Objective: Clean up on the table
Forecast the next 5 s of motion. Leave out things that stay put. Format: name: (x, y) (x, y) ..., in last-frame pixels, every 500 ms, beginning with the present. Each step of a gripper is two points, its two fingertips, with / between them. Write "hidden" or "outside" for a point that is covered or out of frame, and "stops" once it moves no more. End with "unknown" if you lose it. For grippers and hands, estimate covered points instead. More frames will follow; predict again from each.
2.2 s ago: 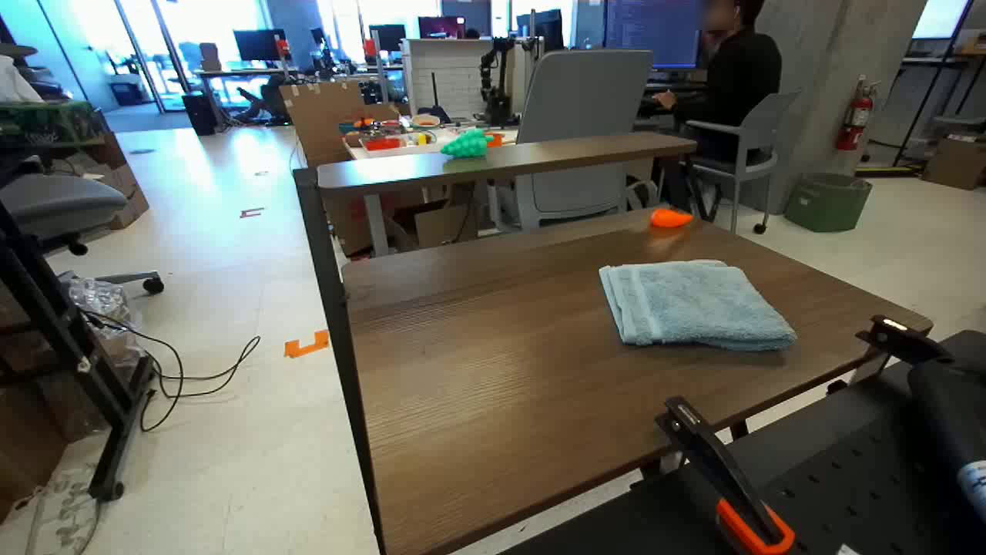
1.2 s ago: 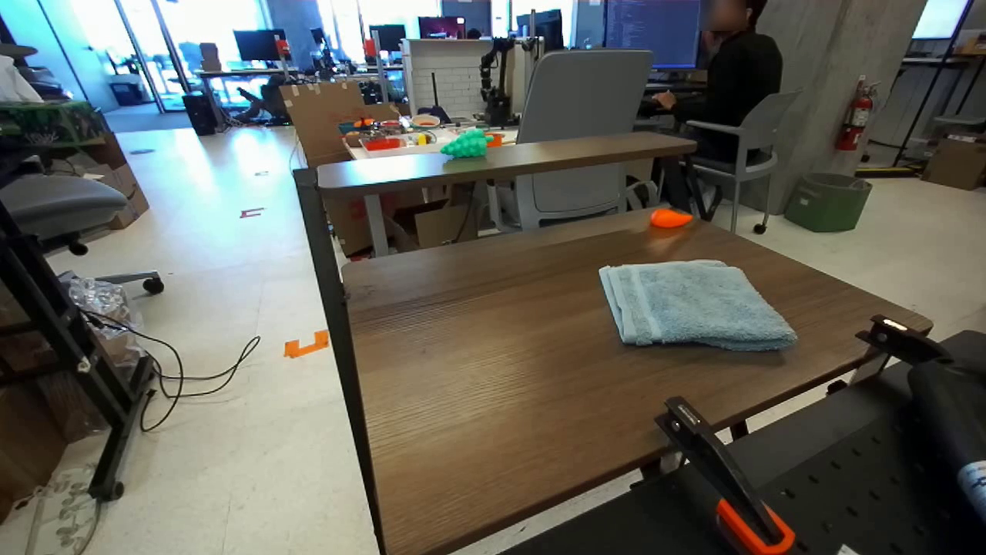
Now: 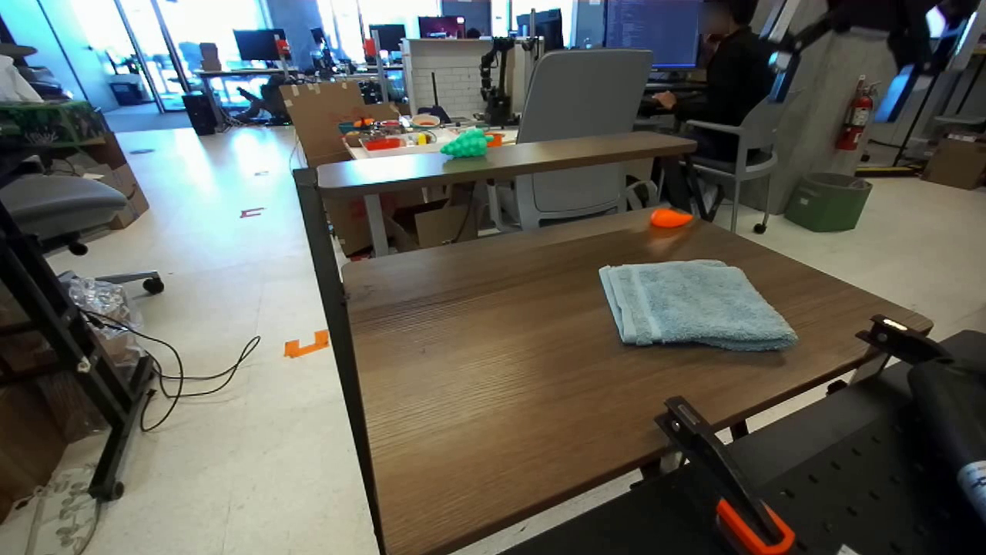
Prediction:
light blue towel: (693, 305) (693, 305) (693, 305) (694, 305) (701, 294) (712, 278) (722, 265) (773, 297) (779, 311) (772, 317) (755, 323)
gripper: (883, 122)/(783, 106) (854, 225)/(759, 216) (815, 226)/(728, 211) (741, 311)/(669, 291) (730, 327)/(661, 306) (754, 301)/(691, 279) (766, 285)/(709, 264) (817, 304)/(743, 292) (868, 307)/(786, 307) (808, 348)/(729, 351) (771, 347)/(692, 338)

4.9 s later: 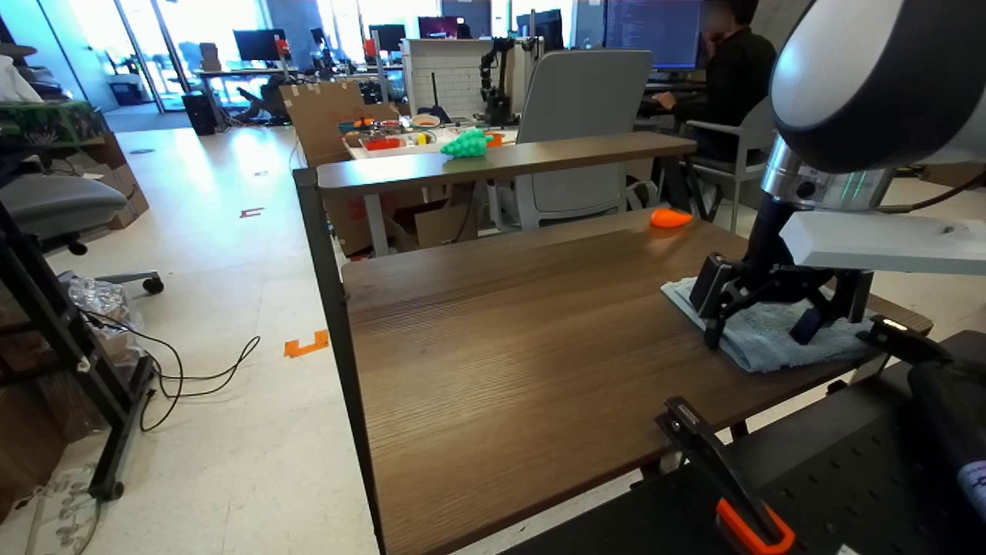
light blue towel: (767, 322) (723, 323) (713, 319) (713, 319) (707, 319) (699, 323) (665, 361) (601, 384) (540, 363) (532, 361) (532, 361)
gripper: (791, 347)/(712, 344) (712, 359)/(636, 338) (712, 317)/(636, 292) (755, 274)/(676, 249) (777, 333)/(696, 313) (756, 342)/(679, 322) (747, 380)/(660, 372) (648, 404)/(559, 396) (609, 314)/(540, 285) (666, 281)/(610, 252) (610, 267)/(547, 230)

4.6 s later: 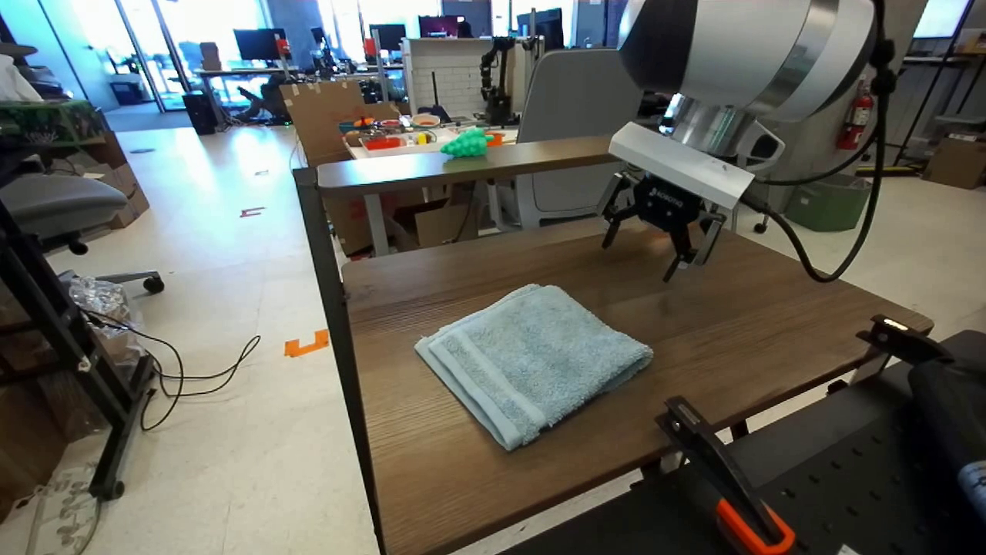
light blue towel: (532, 361) (532, 361) (534, 362) (544, 360) (571, 336) (615, 308) (622, 304) (640, 278) (607, 267) (547, 268) (484, 276)
gripper: (664, 279)/(608, 249) (597, 273)/(532, 235) (590, 361)/(511, 325) (605, 394)/(524, 361) (631, 364)/(558, 332) (665, 340)/(600, 313) (667, 341)/(602, 315) (678, 314)/(626, 289) (658, 296)/(619, 270) (573, 302)/(541, 275) (502, 316)/(472, 286)

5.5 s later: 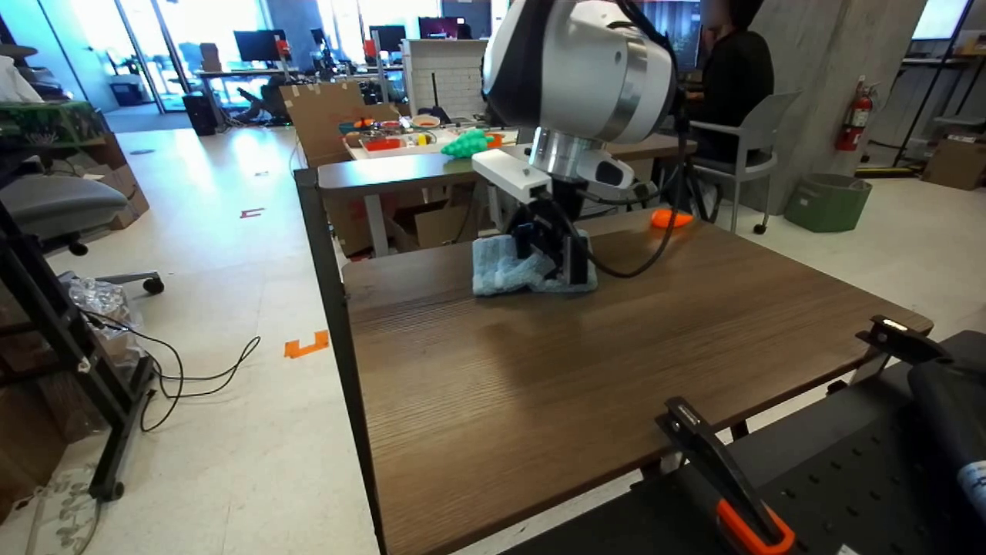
light blue towel: (533, 265) (592, 265) (611, 284) (626, 303) (648, 319) (691, 316) (651, 341) (685, 332) (742, 308) (761, 296) (771, 281)
gripper: (548, 302)/(518, 274) (621, 299)/(582, 274) (594, 360)/(532, 331) (594, 402)/(517, 375) (709, 347)/(636, 327) (748, 339)/(671, 326) (708, 366)/(625, 358) (743, 355)/(661, 345) (813, 313)/(736, 297) (817, 307)/(743, 290) (817, 306)/(743, 289)

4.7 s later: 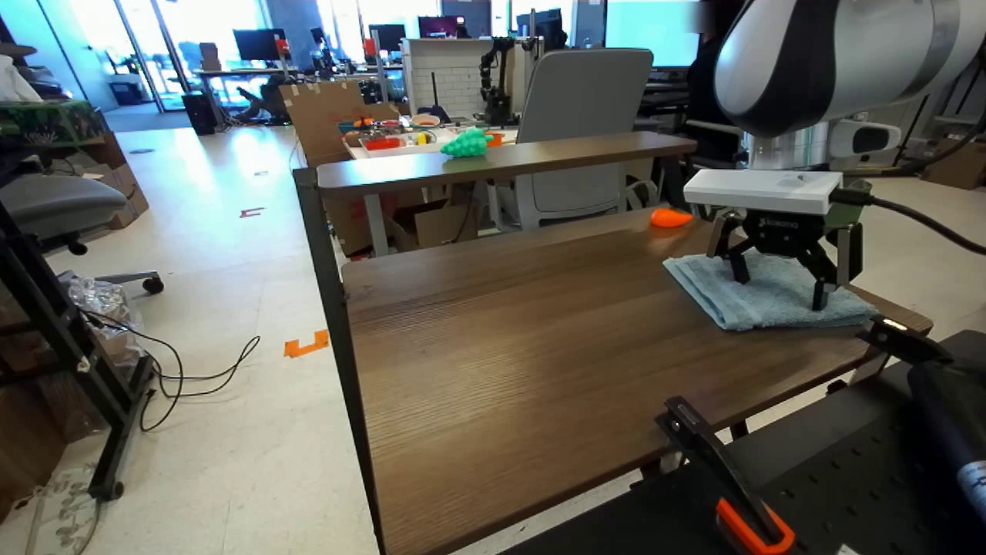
light blue towel: (767, 291) (772, 277) (773, 262) (746, 268) (840, 310) (822, 312) (808, 313) (806, 312) (806, 311) (803, 306) (780, 285)
wooden table with shelf: (578, 342) (578, 342) (578, 342) (578, 342) (578, 342) (578, 342) (576, 341) (576, 341) (575, 340) (573, 335) (565, 320)
gripper: (817, 307)/(743, 290) (814, 301)/(744, 283) (808, 285)/(754, 267) (779, 298)/(721, 280) (898, 332)/(806, 320) (911, 353)/(812, 338) (877, 358)/(780, 338) (876, 356)/(780, 336) (879, 354)/(785, 332) (870, 351)/(779, 328) (812, 302)/(743, 278)

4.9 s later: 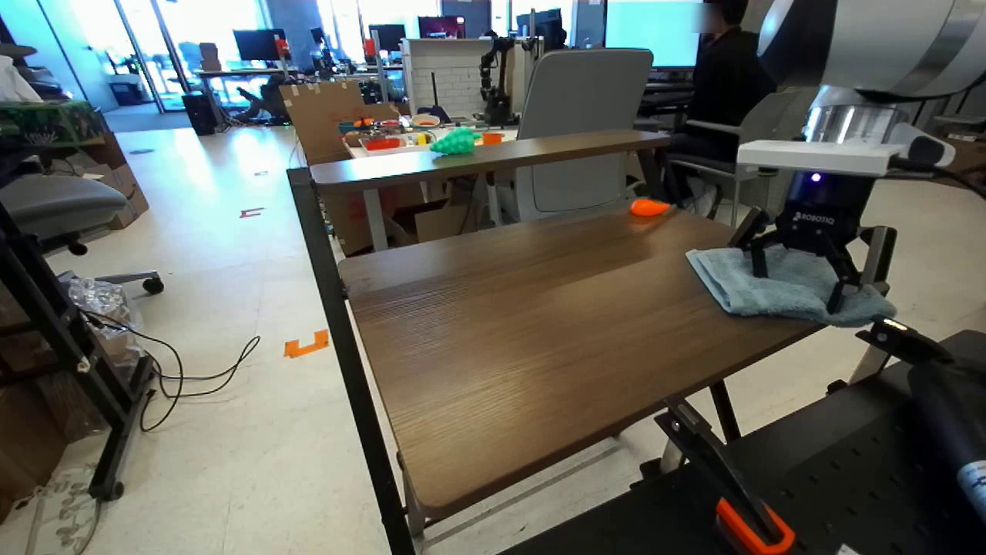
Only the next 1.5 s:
light blue towel: (787, 287) (737, 272) stops
gripper: (830, 315)/(755, 291) (717, 274)/(667, 251) (718, 289)/(662, 270) (751, 263)/(688, 233)

